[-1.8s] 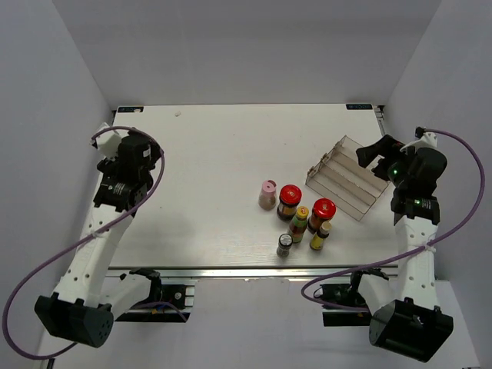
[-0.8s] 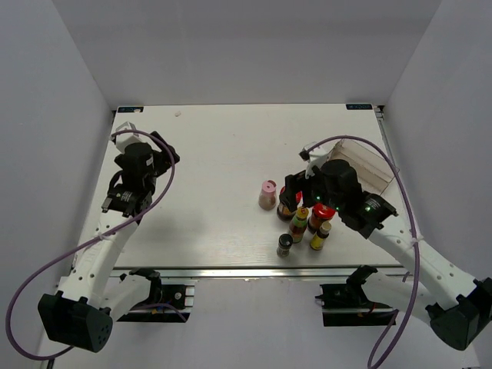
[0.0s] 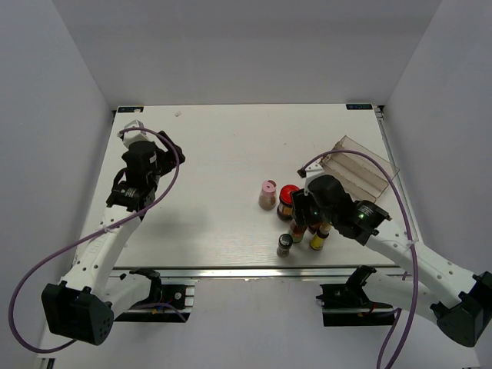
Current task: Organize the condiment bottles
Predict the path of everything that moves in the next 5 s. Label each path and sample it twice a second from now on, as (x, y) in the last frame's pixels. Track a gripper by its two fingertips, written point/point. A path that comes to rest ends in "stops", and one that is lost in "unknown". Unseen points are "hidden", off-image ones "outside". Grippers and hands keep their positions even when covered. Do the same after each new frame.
green-label sauce bottle with yellow cap: (298, 225) (299, 229) (301, 180) (342, 148) (382, 151) (392, 155) (393, 151) (391, 156) (390, 162) stops
robot's left gripper: (155, 161)/(179, 148) (158, 160)/(181, 147) (163, 158)/(186, 146) (162, 155)/(186, 144) (165, 153)/(188, 142) (169, 151)/(192, 142) (167, 144)/(191, 135) (165, 144)/(190, 135) (165, 144)/(190, 135) (164, 147)/(188, 137) (162, 148)/(187, 138)
robot's right gripper: (292, 214)/(308, 207) (294, 216)/(304, 211) (294, 174)/(305, 168) (336, 119)/(349, 118) (397, 136)/(409, 140) (397, 136)/(408, 141) (398, 133)/(409, 137) (400, 135)/(410, 139) (395, 145)/(406, 149) (392, 149)/(403, 153) (384, 129)/(411, 138)

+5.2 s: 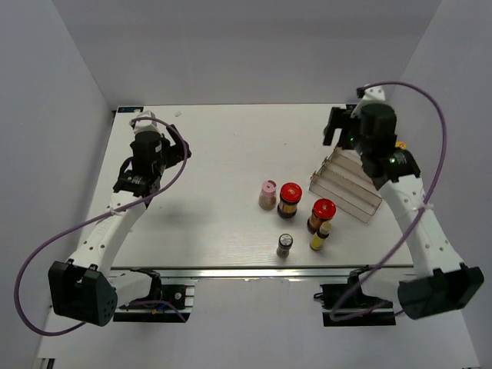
small yellow-label bottle: (321, 235) (321, 235) (321, 235) (320, 235) (317, 234) (313, 225) (313, 190) (337, 150) (349, 138) (354, 135) (356, 140)
robot's left gripper: (162, 153)/(186, 143) (161, 154)/(186, 144) (161, 155)/(186, 146) (161, 155)/(186, 146) (160, 155)/(185, 146) (160, 155)/(185, 146) (160, 155)/(185, 146) (158, 156)/(183, 146) (159, 159)/(184, 150) (160, 163)/(184, 154) (160, 163)/(184, 154)
robot's right gripper: (327, 130)/(355, 131) (299, 210)/(328, 208) (306, 221)/(335, 221) (311, 227)/(336, 230) (315, 227)/(325, 229) (310, 226)/(320, 226) (303, 186)/(314, 185) (331, 143)/(341, 144) (354, 124)/(363, 126) (351, 125)/(360, 127) (356, 130)/(364, 132)

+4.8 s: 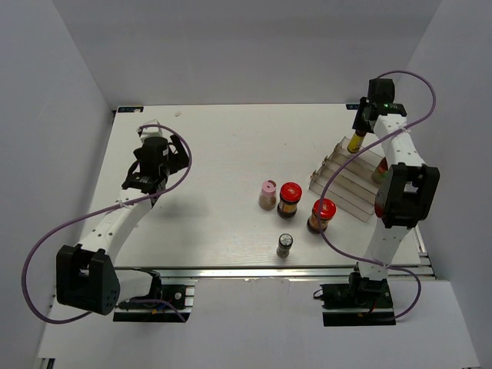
small yellow-label bottle: (358, 138) (350, 143) stops
red-lid amber sauce jar: (321, 215) (321, 215) (321, 215) (321, 215) (321, 215) (319, 219) (318, 219) (320, 218) (349, 187) (376, 177) (381, 178)
robot's left gripper: (160, 163)/(184, 154) (160, 164)/(184, 154) (160, 164)/(184, 154) (163, 159)/(187, 148) (173, 165)/(195, 153) (174, 166)/(197, 155) (173, 167)/(196, 156) (171, 167)/(195, 156) (171, 160)/(195, 150) (173, 157)/(197, 147) (176, 154)/(199, 145)
robot's right gripper: (357, 127)/(366, 129) (350, 134)/(359, 135) (340, 133)/(362, 138) (313, 131)/(337, 131) (305, 194)/(331, 194) (307, 207)/(333, 207) (308, 210)/(334, 209) (311, 208)/(333, 209) (343, 171)/(365, 176) (374, 160)/(395, 169) (382, 161)/(402, 170)

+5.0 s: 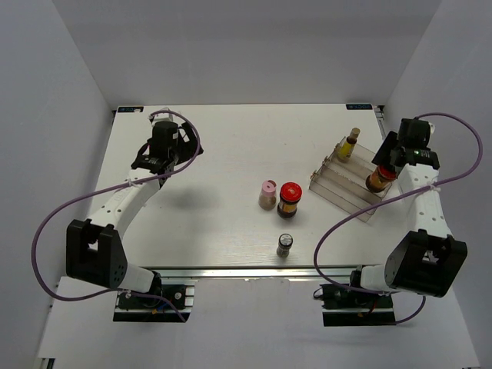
red-lid dark sauce jar: (289, 200) (289, 200) (289, 200) (289, 200) (289, 200) (289, 200) (289, 199) (296, 193) (343, 152) (347, 152) (345, 156)
robot's left gripper: (176, 154)/(199, 145) (176, 155)/(199, 146) (175, 156)/(198, 146) (172, 155)/(196, 144) (171, 160)/(195, 149) (171, 165)/(195, 154) stops
robot's right gripper: (381, 162)/(402, 171) (380, 170)/(399, 181) (378, 172)/(397, 183) (377, 157)/(400, 170) (291, 175)/(316, 168) (278, 191)/(301, 182) (282, 199)/(301, 192) (286, 193)/(306, 187) (338, 147)/(361, 150) (340, 146)/(361, 148) (337, 150)/(357, 153)

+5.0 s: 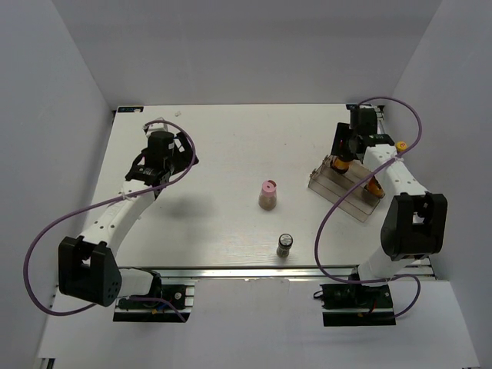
pink-lid spice shaker: (268, 195) (268, 195) (268, 195) (268, 195) (268, 195) (280, 190) (347, 181) (367, 191) (365, 200) (365, 203) hidden
robot's left gripper: (170, 165)/(194, 154) (170, 165)/(194, 155) (171, 164)/(195, 154) (171, 166)/(194, 156) (168, 167)/(191, 156) (167, 167)/(191, 157) (173, 166)/(196, 156) (177, 168)/(200, 159) (179, 168)/(202, 160) (179, 168)/(202, 160) (171, 171)/(194, 162)
robot's right gripper: (337, 151)/(357, 154) (335, 154)/(354, 158) (333, 142)/(359, 147) (271, 185)/(293, 176) (262, 196)/(281, 186) (267, 185)/(280, 179) (340, 172)/(356, 175) (362, 185)/(377, 192) (362, 196)/(376, 204) (356, 182)/(380, 194) (278, 207)/(299, 198)

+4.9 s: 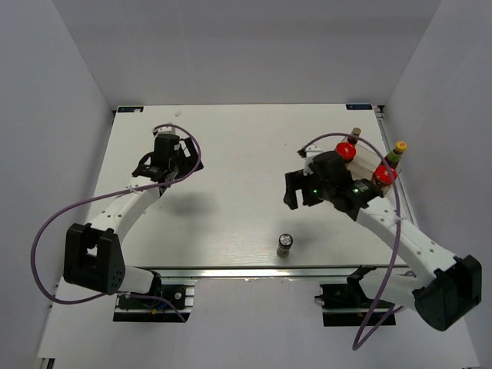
black-lid pepper shaker: (284, 245) (285, 245) (288, 244) (293, 240) (308, 205) (318, 168) (327, 167) (325, 170) (323, 173) stops
robot's left gripper: (176, 170)/(199, 162) (156, 167)/(180, 154) (153, 173)/(177, 159) stops
robot's right gripper: (284, 200)/(307, 192) (271, 228)/(292, 216) (281, 239)/(289, 234) (284, 239)/(293, 234) (295, 202)/(306, 199) (312, 159)/(323, 158) (320, 159)/(331, 158) (317, 162)/(328, 162) (315, 167)/(325, 166) (311, 167)/(331, 166) (313, 147)/(337, 144)

